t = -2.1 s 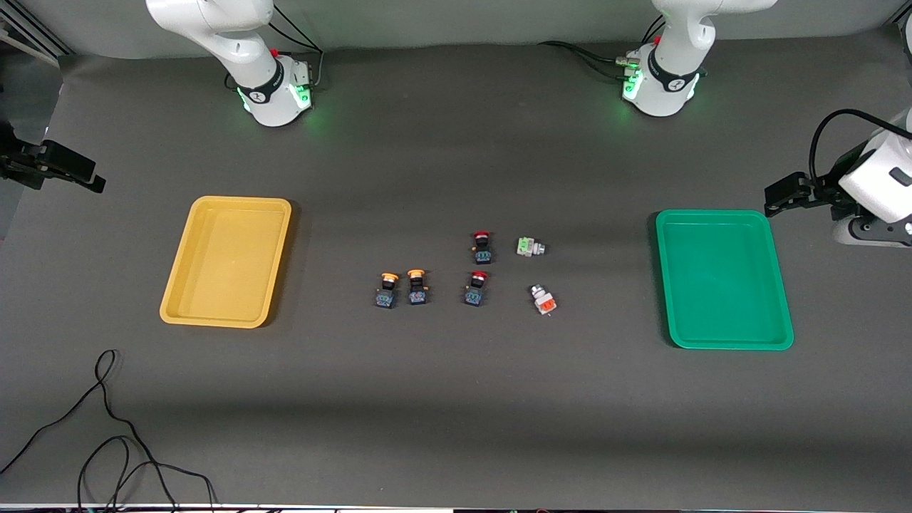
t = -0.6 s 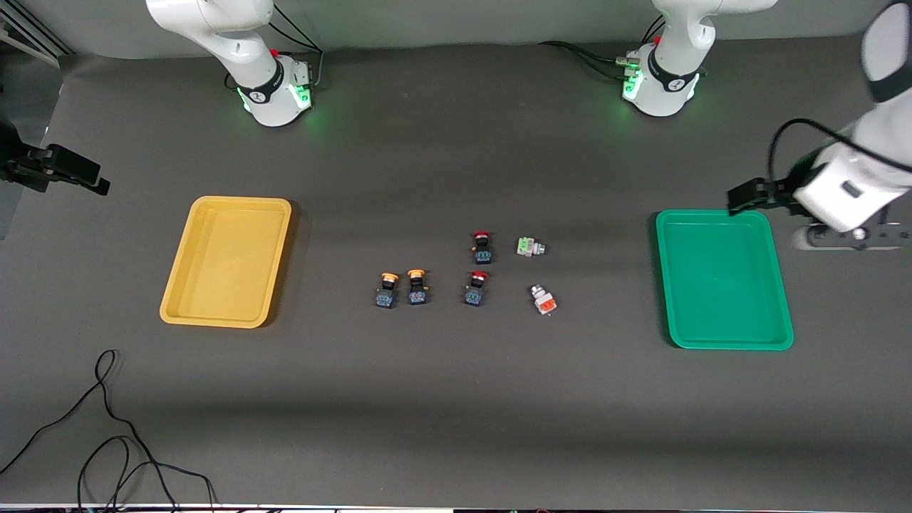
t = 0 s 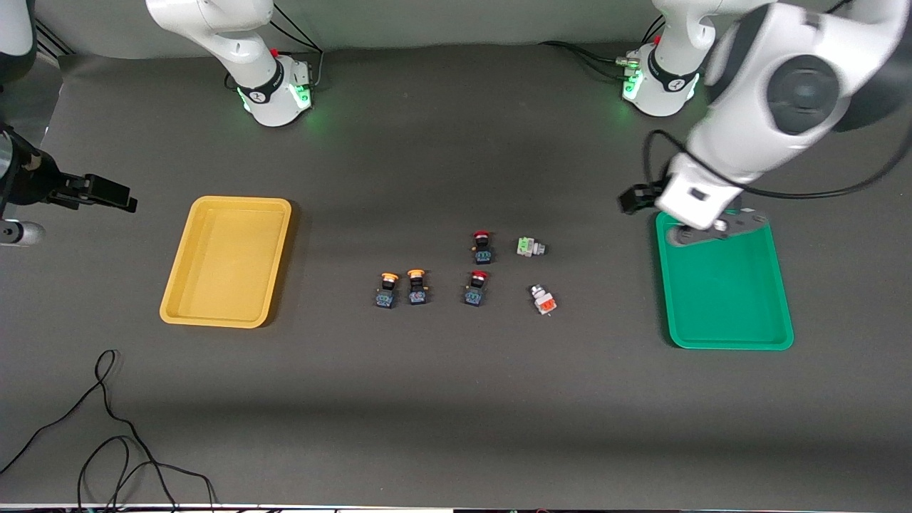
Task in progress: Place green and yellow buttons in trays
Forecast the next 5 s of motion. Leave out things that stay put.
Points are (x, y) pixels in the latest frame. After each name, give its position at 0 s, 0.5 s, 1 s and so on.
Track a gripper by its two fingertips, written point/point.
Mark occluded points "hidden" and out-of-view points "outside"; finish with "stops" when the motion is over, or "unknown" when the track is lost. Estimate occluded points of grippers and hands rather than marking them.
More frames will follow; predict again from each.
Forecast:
yellow-capped black button: (386, 291) (386, 291) (386, 291) (386, 291) (386, 291) (386, 291) (386, 291) (385, 291) (364, 290) (302, 283) (248, 285)
white and green button: (530, 248) (530, 248) (530, 248) (530, 248) (530, 248) (530, 248) (530, 248) (530, 251) (542, 259) (611, 259) (729, 257)
robot's left gripper: (633, 210)/(683, 199) (540, 200)/(579, 175) (528, 204)/(549, 167) (530, 223)/(546, 188) (527, 247)/(540, 214) (527, 257)/(538, 225) (527, 257)/(536, 232) (525, 258)/(530, 244) (533, 274)/(541, 259) (604, 263)/(618, 249) (722, 259)/(742, 251)
robot's right gripper: (80, 204)/(133, 207) (119, 233)/(168, 235) (187, 266)/(233, 265) (276, 279)/(317, 283) (328, 287)/(366, 294) (344, 296)/(381, 302) (360, 298)/(395, 303) (372, 300)/(389, 302) (356, 304)/(372, 307) (283, 296)/(301, 297) (237, 294)/(254, 293)

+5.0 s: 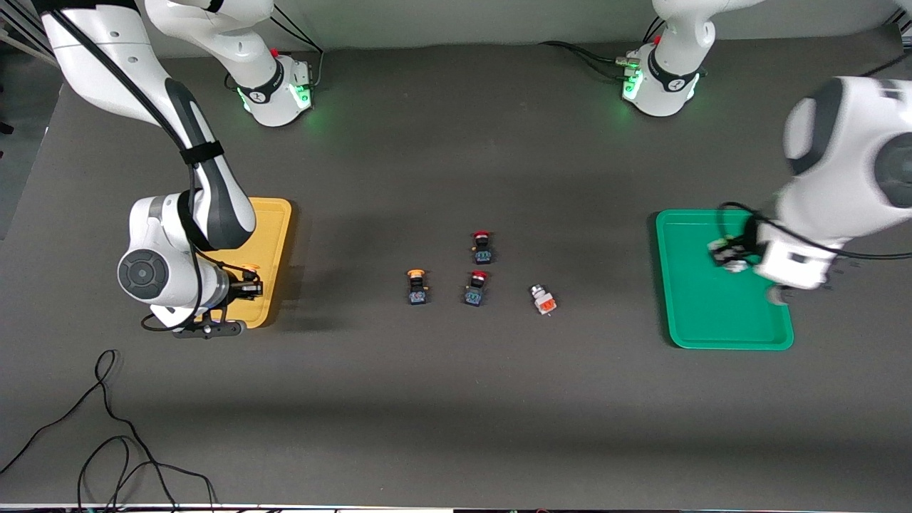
yellow-capped black button: (418, 286) (418, 286) (418, 286) (418, 286) (418, 286) (418, 286) (422, 286) (426, 286) (427, 288) (403, 288) (318, 284)
white and green button: (728, 256) (752, 269) (711, 278) (699, 278) (694, 278) (694, 278) hidden (694, 278) stops
robot's left gripper: (718, 259)/(738, 250) (750, 270)/(770, 265) (699, 278)/(715, 276) (690, 278)/(707, 277) (713, 282)/(754, 278) (737, 282)/(785, 274) (620, 282)/(665, 268) (538, 276)/(578, 259) (531, 301)/(566, 284) (533, 307)/(564, 292) (539, 304)/(556, 296)
robot's right gripper: (237, 294)/(254, 293) (230, 290)/(247, 289) (217, 288)/(250, 287) (257, 291)/(297, 294) (343, 304)/(380, 313) (384, 306)/(418, 314) (388, 309)/(424, 306) (397, 304)/(432, 300) (409, 303)/(425, 303) (394, 309)/(411, 311) (305, 299)/(324, 302)

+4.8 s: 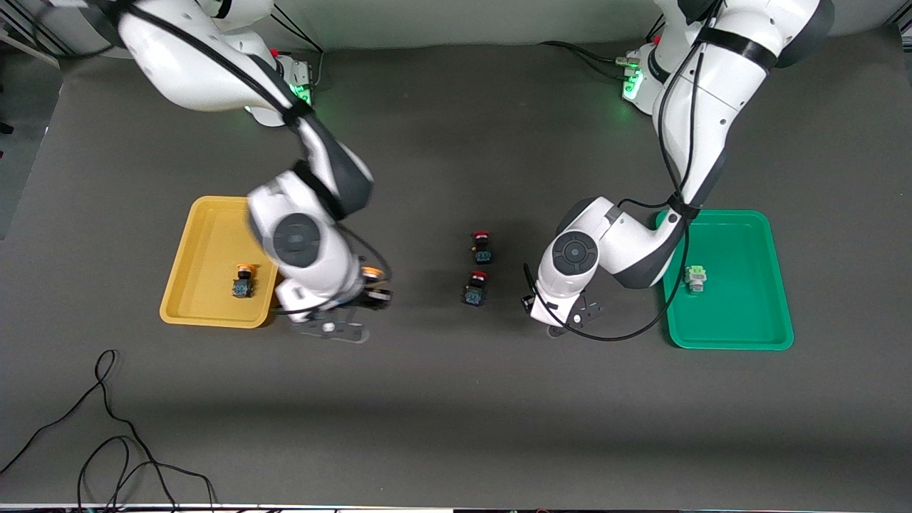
yellow-capped black button: (370, 285) (256, 284) (236, 285) (217, 287) stops
white and orange button: hidden hidden hidden (712, 247) (719, 251) (728, 259) (738, 267) stops
robot's left gripper: (535, 306)/(562, 294) (541, 305)/(555, 298) (557, 291)/(573, 282) (658, 261)/(677, 256) (765, 259)/(785, 257) (744, 272)/(761, 271) (737, 273)/(768, 273) (774, 264)/(821, 262) (794, 229)/(846, 227) (762, 217)/(818, 220) (749, 205)/(808, 207)
robot's right gripper: (358, 304)/(375, 307) (246, 298)/(266, 300) (169, 299)/(189, 298) (186, 304)/(204, 303) (200, 298)/(217, 297) (185, 299)/(222, 296) (137, 277)/(182, 275) (47, 233)/(104, 234) (28, 223)/(83, 223) (19, 219)/(72, 220) (25, 195)/(75, 197)

